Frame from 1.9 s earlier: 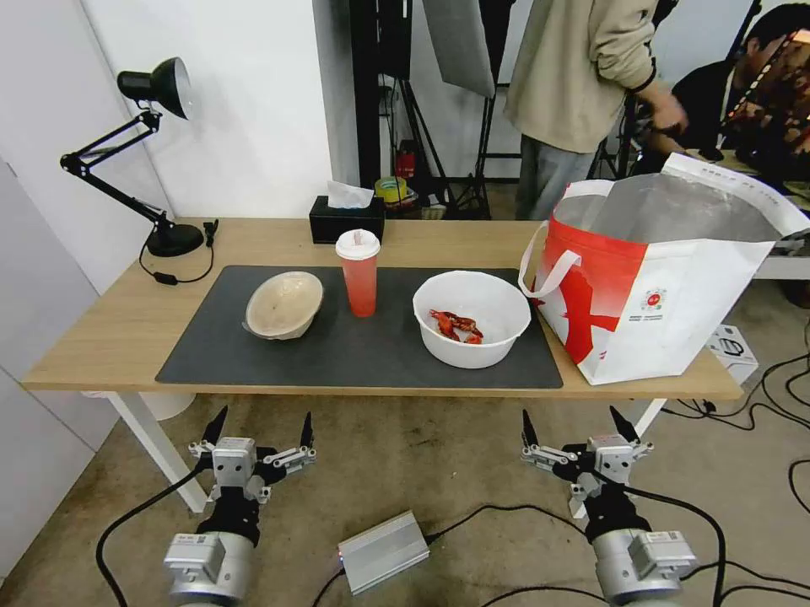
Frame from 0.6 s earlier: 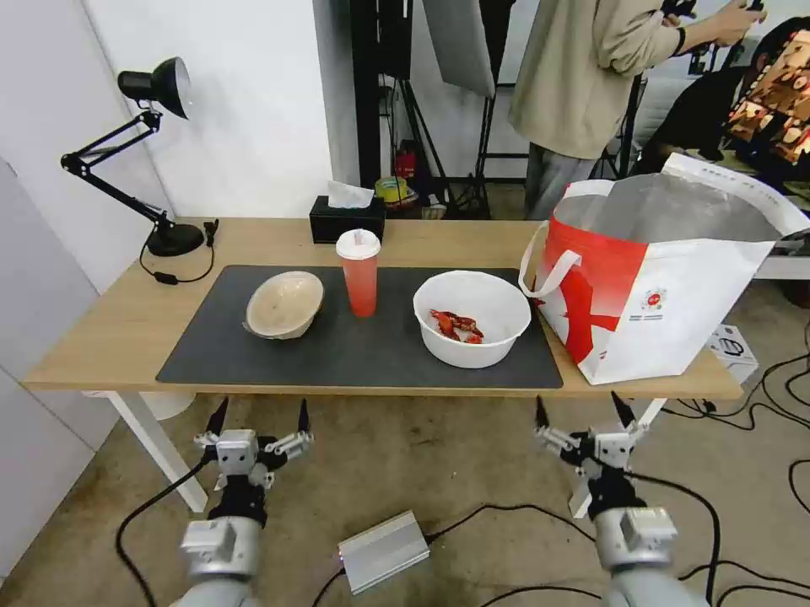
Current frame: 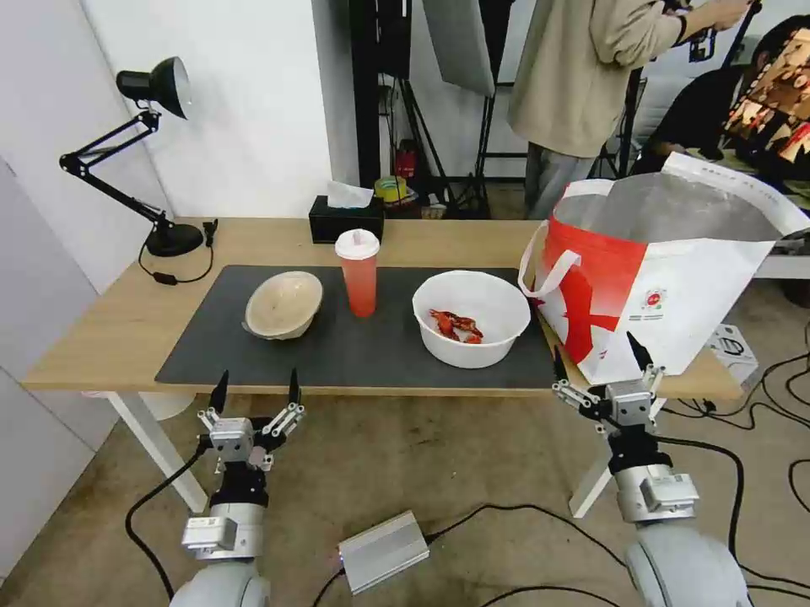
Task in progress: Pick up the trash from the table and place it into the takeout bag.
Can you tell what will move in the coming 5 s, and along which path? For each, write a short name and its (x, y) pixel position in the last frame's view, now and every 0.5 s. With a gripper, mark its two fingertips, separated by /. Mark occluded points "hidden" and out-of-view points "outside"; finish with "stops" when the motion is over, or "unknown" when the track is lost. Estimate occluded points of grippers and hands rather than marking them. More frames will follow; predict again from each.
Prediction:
robot's left gripper: (228, 375)/(296, 372) (218, 377)/(289, 376) (221, 380)/(292, 380) (237, 391)/(305, 392) (244, 395)/(309, 395) stops
robot's right gripper: (631, 337)/(558, 349) (606, 327)/(531, 351) (578, 310)/(513, 346) (547, 294)/(495, 338) (502, 295)/(462, 338) (484, 319)/(450, 360) (478, 316)/(446, 356) (471, 321)/(440, 359) (475, 323)/(444, 359) (476, 324)/(445, 359) (466, 331)/(449, 350)

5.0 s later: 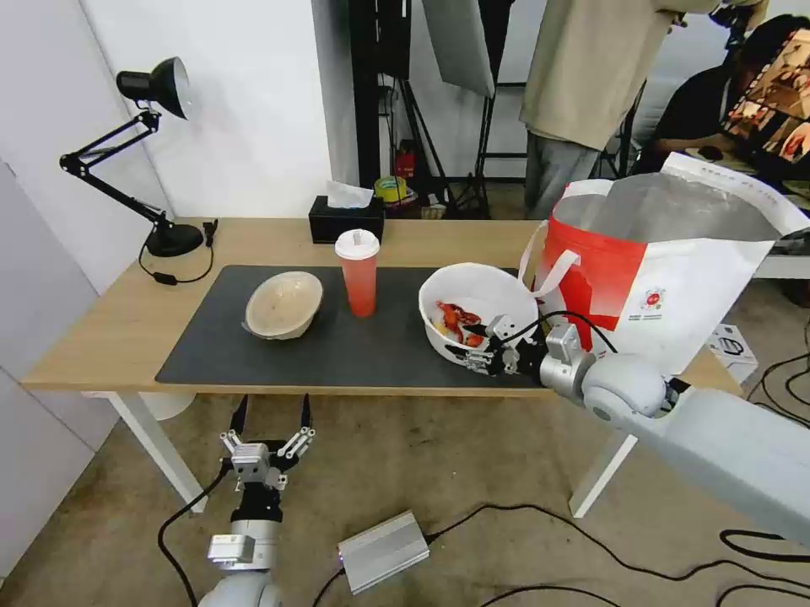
white plastic bowl: (477, 314) (491, 305) (495, 303) (489, 303) (482, 303) (473, 303) (463, 297) (453, 281) (447, 257) (453, 226) (471, 195)
red crayfish shells: (461, 322) (480, 317) (480, 319) hidden hidden hidden hidden hidden hidden hidden hidden
robot's right gripper: (466, 331)/(449, 350) (457, 337)/(457, 337) (456, 332)/(456, 332) (452, 327)/(452, 327) (442, 329)/(442, 329) (434, 330)/(434, 330) (421, 325)/(421, 325) (411, 309)/(411, 310) (405, 292)/(405, 292) (410, 259)/(409, 259) (428, 231)/(428, 231)

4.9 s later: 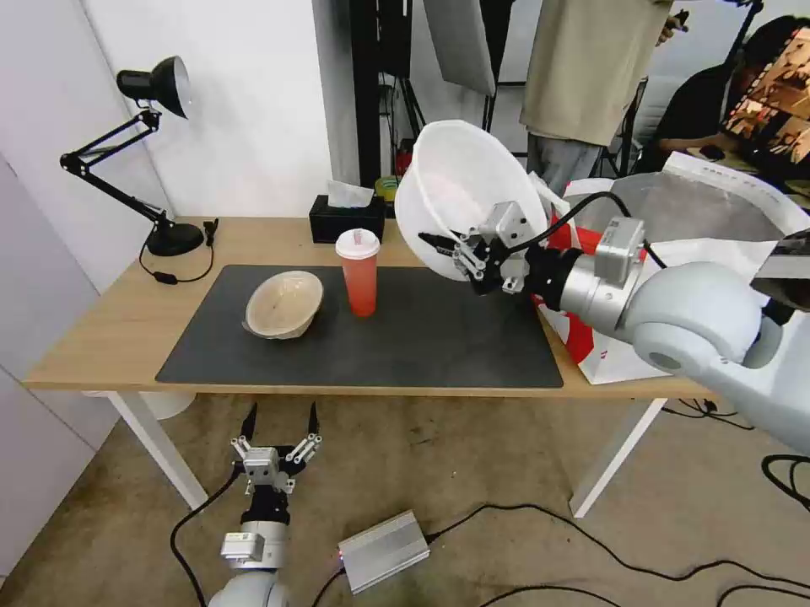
white plastic bowl: (468, 201) (480, 170) (509, 141) (553, 115) (626, 115) (694, 106) (739, 102) (737, 113) (694, 134) (676, 145) (672, 158)
robot's left gripper: (257, 407)/(315, 405) (259, 408)/(317, 407) (262, 410)/(319, 410) (271, 407)/(328, 408) (276, 404)/(332, 407) stops
robot's right gripper: (423, 235)/(423, 235) (433, 200)/(433, 201) (450, 170)/(450, 170) (507, 146)/(507, 147) (573, 150)/(572, 150) (627, 139)/(626, 140) (665, 134)/(665, 134) (667, 144)/(666, 144) (628, 159)/(627, 159) (614, 169)/(614, 169) (612, 183)/(612, 183)

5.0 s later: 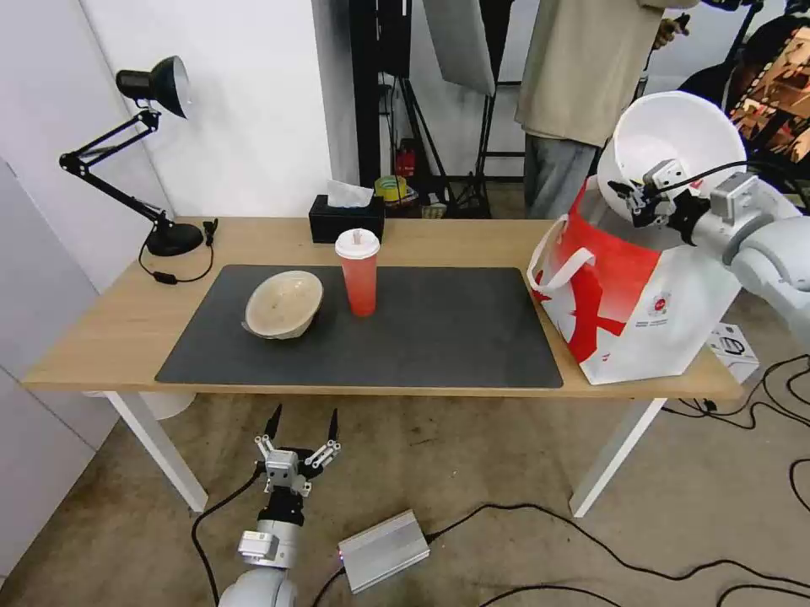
white plastic bowl: (672, 158) (661, 173) (651, 188) hidden hidden hidden hidden hidden hidden hidden hidden
robot's left gripper: (281, 407)/(337, 412) (283, 408)/(338, 413) (286, 407)/(340, 412) (287, 409)/(342, 414) (287, 410)/(341, 415) (282, 409)/(338, 415) (268, 407)/(327, 413) (248, 390)/(312, 397) (238, 369)/(304, 379) (238, 351)/(308, 361) (235, 350)/(305, 359)
robot's right gripper: (612, 183)/(612, 183) (613, 188)/(613, 188) (618, 171)/(602, 183) (637, 156)/(592, 190) (648, 154)/(595, 194) (659, 146)/(602, 187) (649, 134)/(585, 176) (658, 148)/(585, 183) (611, 215)/(544, 245) (603, 251)/(536, 282) (595, 303)/(529, 330)

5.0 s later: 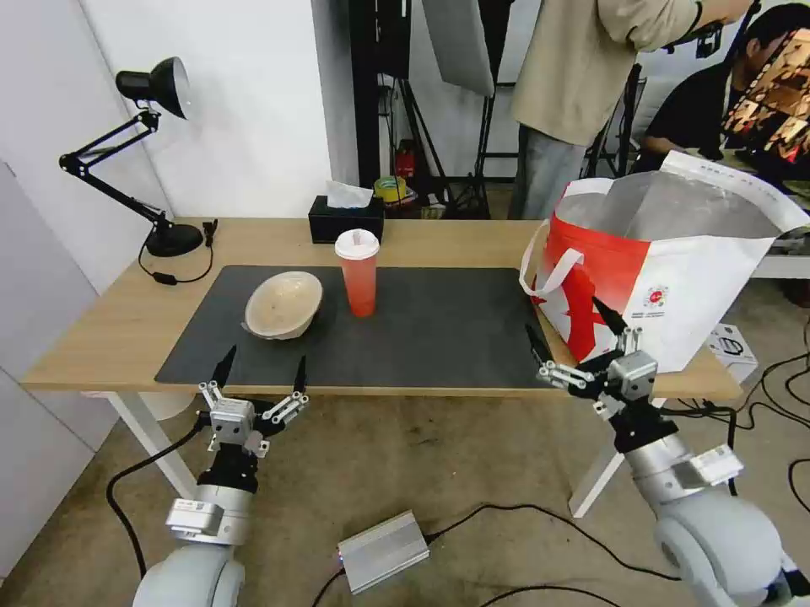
robot's left gripper: (235, 350)/(305, 359) (233, 346)/(301, 356) (232, 348)/(300, 358) (233, 350)/(301, 360) (236, 353)/(303, 364) (237, 355)/(304, 365) (239, 359)/(306, 368) (235, 361)/(302, 369) (233, 364)/(300, 371) stops
robot's right gripper: (595, 303)/(529, 330) (595, 335)/(532, 357) (597, 350)/(535, 374) (596, 351)/(536, 376) (580, 337)/(522, 366) (537, 315)/(487, 346) (523, 292)/(478, 322) (491, 289)/(450, 320) (468, 282)/(429, 313) (447, 275)/(409, 306) (421, 278)/(384, 308)

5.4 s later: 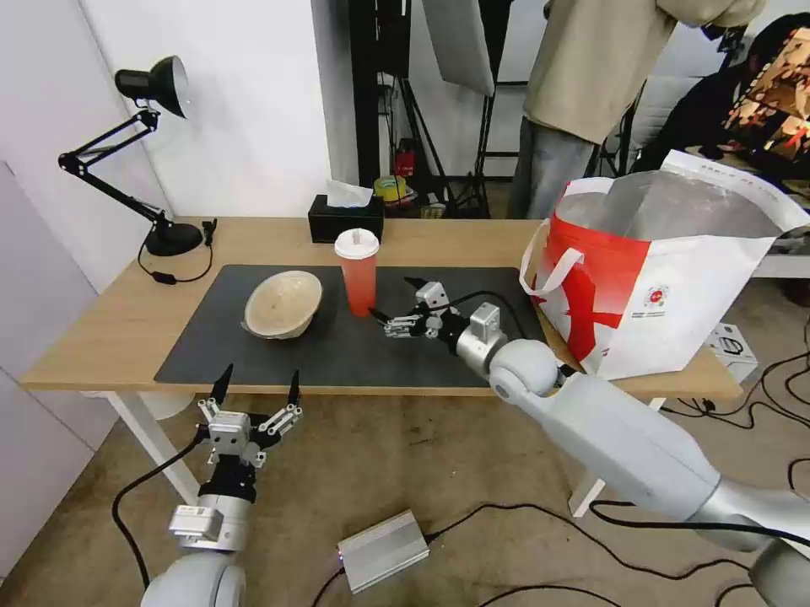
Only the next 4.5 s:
robot's right gripper: (407, 279)/(371, 309) (392, 278)/(356, 307) (393, 276)/(357, 304) (395, 273)/(360, 299) (392, 267)/(357, 291) (390, 262)/(354, 285) (380, 265)/(345, 288) (374, 271)/(338, 294) (368, 275)/(342, 293) (360, 282)/(353, 286)

